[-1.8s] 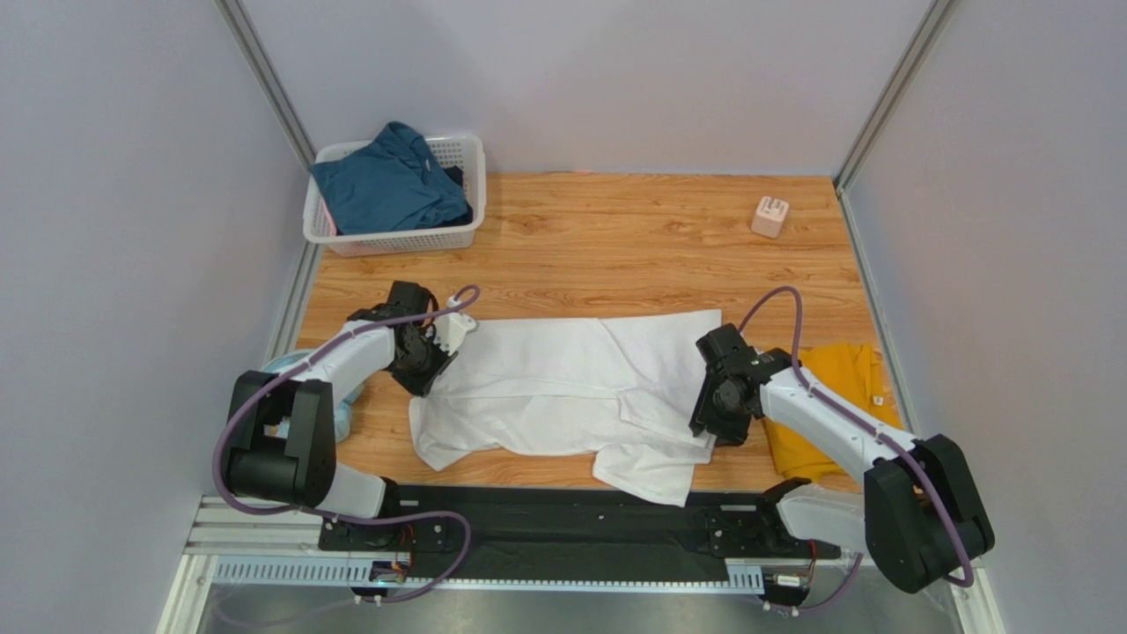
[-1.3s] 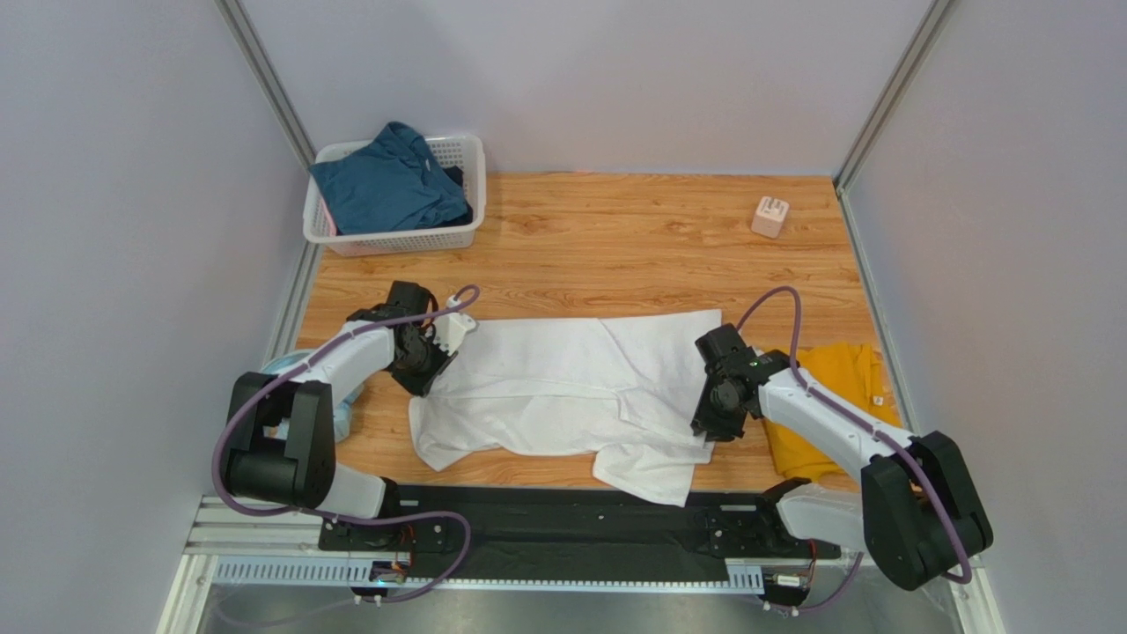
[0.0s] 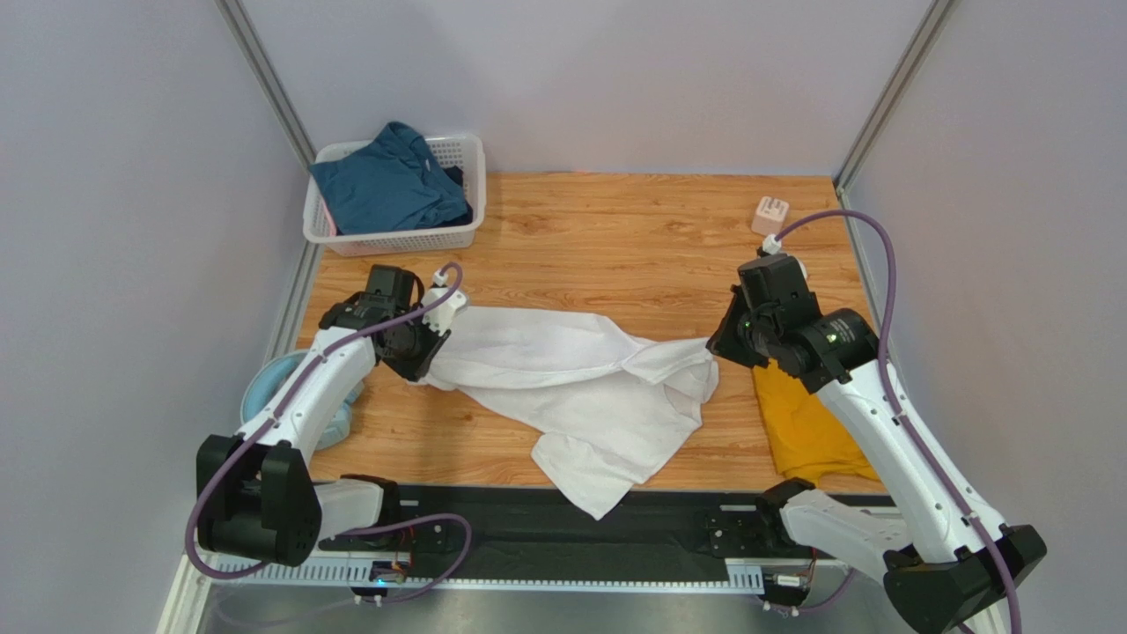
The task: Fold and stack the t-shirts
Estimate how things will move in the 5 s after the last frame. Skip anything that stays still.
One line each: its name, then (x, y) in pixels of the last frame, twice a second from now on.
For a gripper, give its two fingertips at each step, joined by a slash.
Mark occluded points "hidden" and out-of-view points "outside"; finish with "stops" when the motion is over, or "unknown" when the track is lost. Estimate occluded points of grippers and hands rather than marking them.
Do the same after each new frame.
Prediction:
white t-shirt: (581, 387) (580, 385) (591, 366) (609, 345) (581, 417) (574, 398) (579, 379) (576, 374) (571, 372) (570, 380) (569, 391)
robot's left gripper: (419, 368)/(426, 373) (429, 375)/(429, 375) (398, 238)/(398, 238) (239, 267)/(239, 267) (344, 314)/(344, 314) (396, 283)/(396, 283) (417, 295)/(417, 295) (422, 263)/(422, 263) (419, 270)/(419, 270) (412, 304)/(412, 304) (416, 321)/(416, 321)
robot's right gripper: (712, 346)/(712, 346) (712, 348)/(712, 348) (751, 259)/(751, 259) (944, 322)/(944, 322) (854, 291)/(854, 291) (738, 253)/(738, 253) (721, 241)/(721, 241) (700, 234)/(700, 234) (694, 230)/(694, 230) (698, 290)/(698, 290) (699, 337)/(699, 337)

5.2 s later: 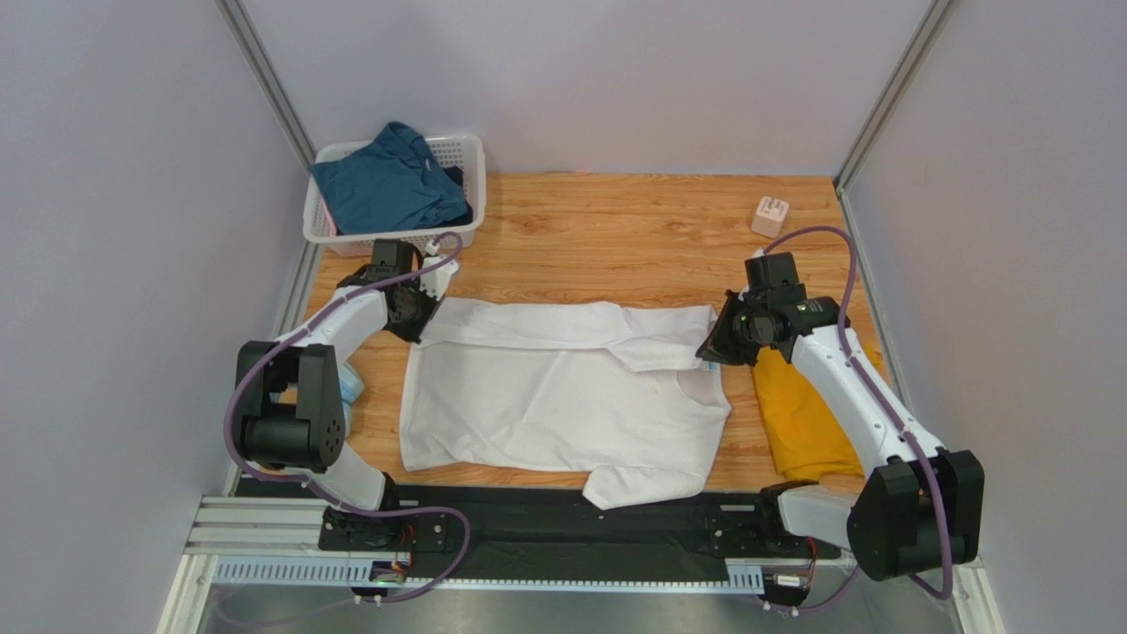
white t-shirt: (569, 394) (569, 394) (569, 394) (569, 394) (575, 386) (581, 375) stops
robot's left gripper: (417, 335)/(417, 335) (397, 295)/(428, 314) (445, 301)/(466, 314) (443, 333)/(460, 343) (436, 330)/(451, 340) (433, 280)/(449, 288) (460, 315)/(473, 333) (452, 415)/(458, 431) (455, 430)/(458, 447) (449, 440)/(451, 455) (460, 444)/(462, 458)
robot's right gripper: (699, 354)/(700, 355) (685, 335)/(707, 346) (668, 328)/(679, 333) (678, 332)/(685, 336) (691, 313)/(696, 316) (687, 278)/(695, 285) (661, 275)/(681, 281) (655, 428)/(677, 425) (651, 455)/(673, 450) (660, 469)/(684, 465) (681, 440)/(708, 448)

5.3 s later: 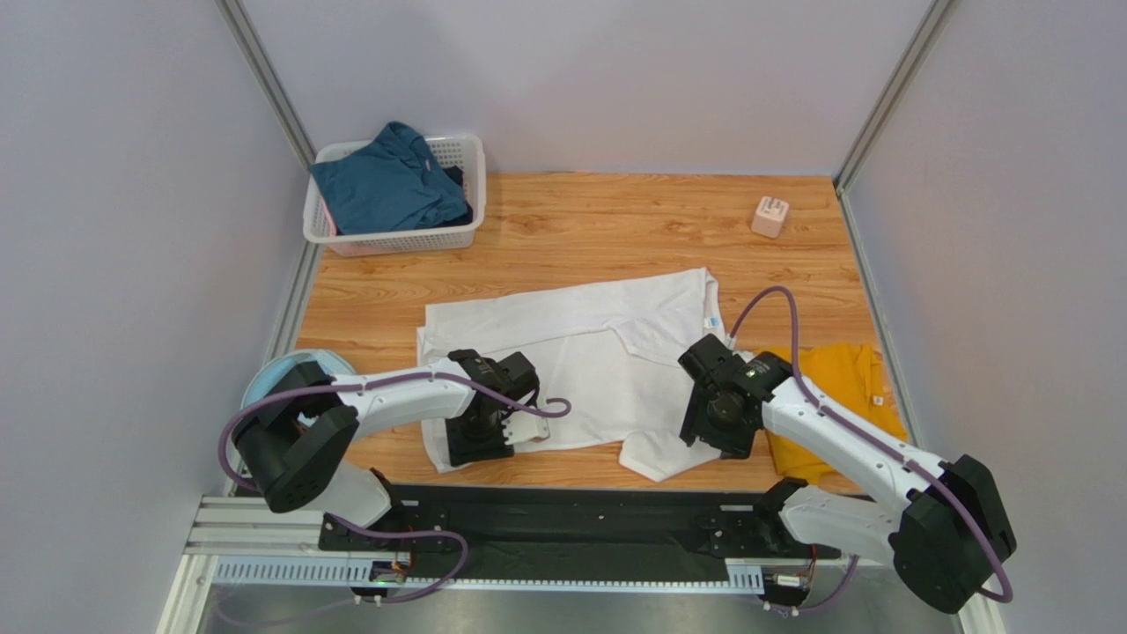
robot's left gripper: (454, 441)/(458, 464) (454, 446)/(455, 457) (455, 440)/(455, 440) (451, 406)/(451, 406) (441, 409)/(441, 409) (429, 398)/(429, 398) (439, 333)/(439, 333) (433, 327)/(437, 340) (426, 276)/(437, 292) (456, 343)/(462, 353) (451, 348)/(458, 357)
robot's right gripper: (691, 444)/(721, 454) (682, 454)/(713, 463) (678, 465)/(703, 472) (682, 460)/(682, 460) (699, 467)/(699, 467) (698, 426)/(698, 426) (687, 357)/(687, 357) (658, 314)/(694, 325) (645, 342)/(680, 348) (637, 372)/(663, 376) (644, 347)/(665, 352)

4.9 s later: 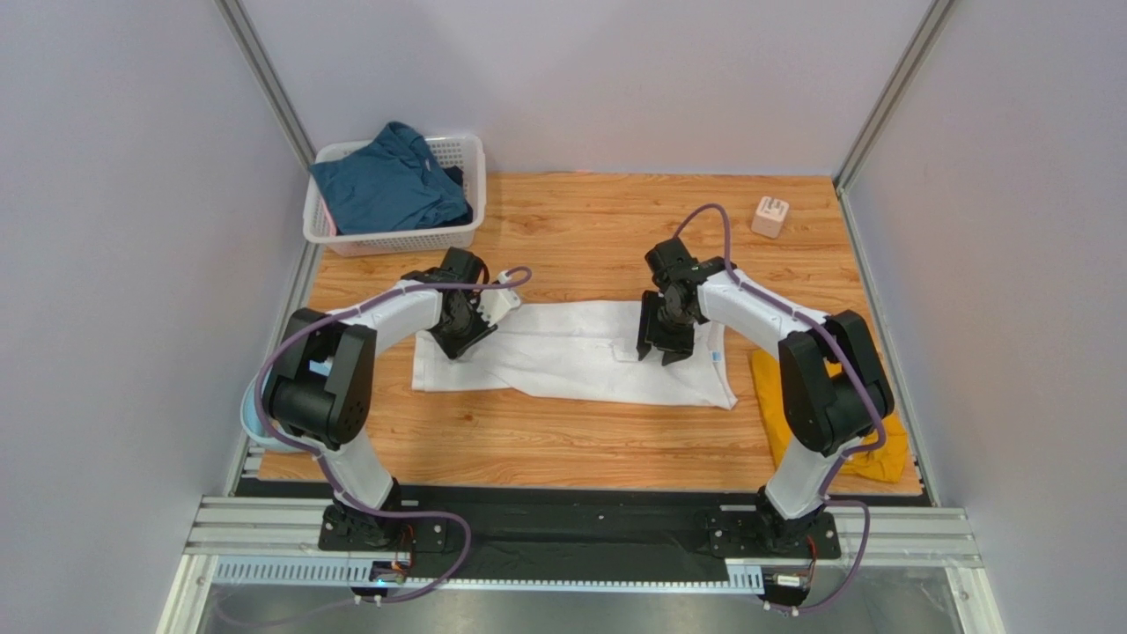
white t-shirt: (578, 352) (571, 354) (570, 354) (570, 354) (570, 353) (562, 347) (556, 329) stops
robot's left gripper: (452, 347)/(458, 356) (443, 359)/(449, 368) (440, 360)/(447, 370) (447, 307)/(454, 316) (444, 322)/(451, 331) (434, 350)/(439, 360) (438, 351)/(442, 361) (506, 376)/(509, 385) (529, 400)/(531, 406) (548, 370)/(549, 376) (468, 382)/(470, 387)
robot's right gripper: (642, 357)/(663, 361) (642, 306)/(660, 310) (633, 220)/(662, 229) (659, 341)/(679, 347) (666, 360)/(692, 367) (662, 353)/(693, 360) (655, 303)/(683, 314) (642, 259)/(666, 278) (633, 220)/(654, 246) (625, 195)/(654, 221) (566, 296)/(608, 308)

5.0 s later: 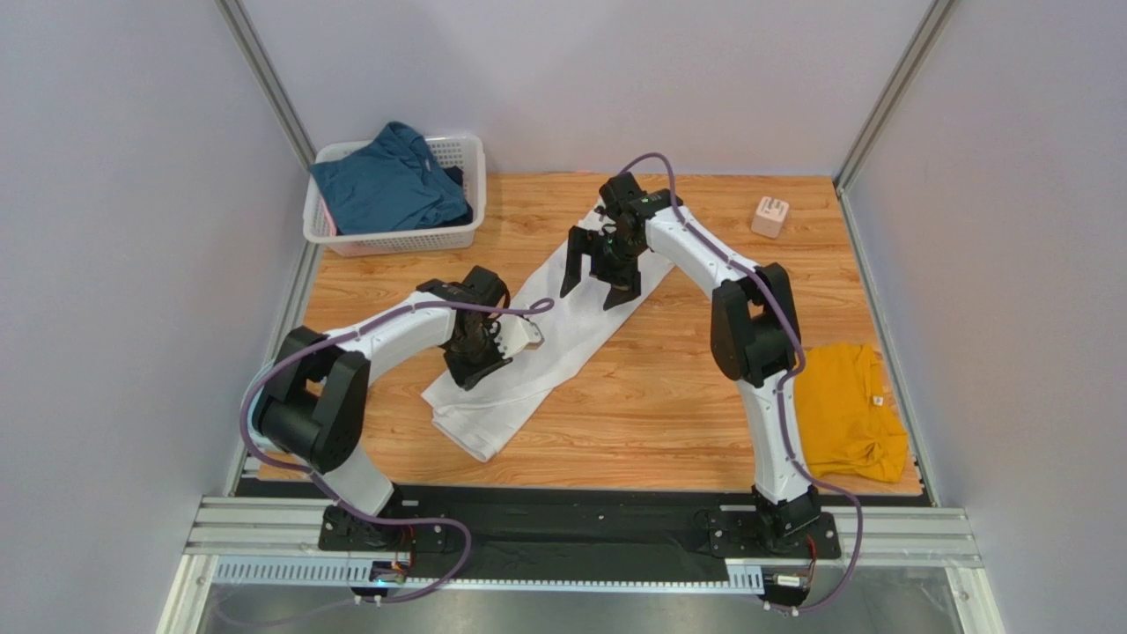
white t-shirt: (553, 331) (553, 328) (566, 331) (586, 339) stops
robot's left gripper: (468, 383)/(470, 388) (467, 378)/(468, 383) (517, 394)/(517, 399) (561, 421)/(561, 425) (549, 348)/(550, 351) (565, 303)/(566, 304) (605, 269)/(606, 269) (609, 304)/(609, 304) (604, 306)/(605, 307) stops
robot's right gripper: (566, 294)/(607, 306) (592, 283)/(630, 301) (605, 264)/(636, 289) (608, 254)/(636, 283) (606, 245)/(637, 270) (624, 335)/(665, 354) (619, 446)/(658, 450) (594, 444)/(632, 448) (592, 446)/(630, 447) (616, 444)/(653, 426) (622, 461)/(649, 441)

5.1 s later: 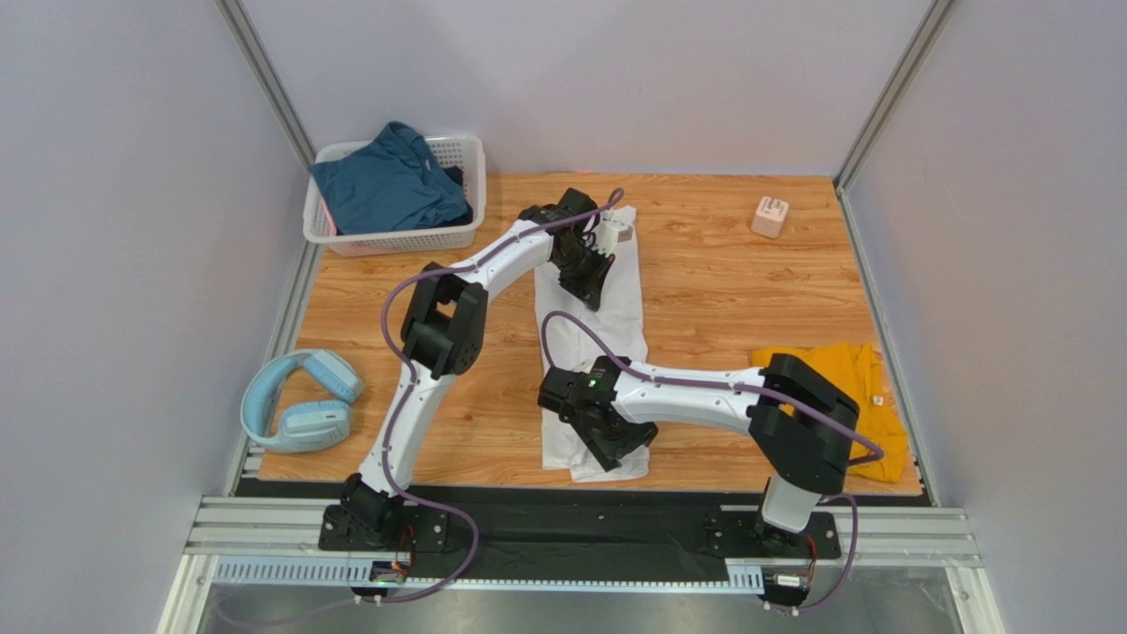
robot's left gripper: (598, 309)/(599, 309) (597, 310)/(598, 310) (596, 310)/(597, 311) (594, 309)/(595, 310) (582, 301)/(583, 302) (580, 293)/(582, 294) (576, 292)/(579, 294) (544, 256)/(547, 258) (529, 260)/(532, 262) stops
robot's right gripper: (620, 462)/(644, 444) (624, 450)/(626, 449) (638, 466)/(638, 466) (633, 479)/(661, 462) (603, 382)/(634, 386) (578, 415)/(603, 423) (598, 453)/(624, 463) (566, 402)/(590, 409) (565, 417)/(588, 426) (562, 415)/(584, 425) (558, 396)/(581, 408)

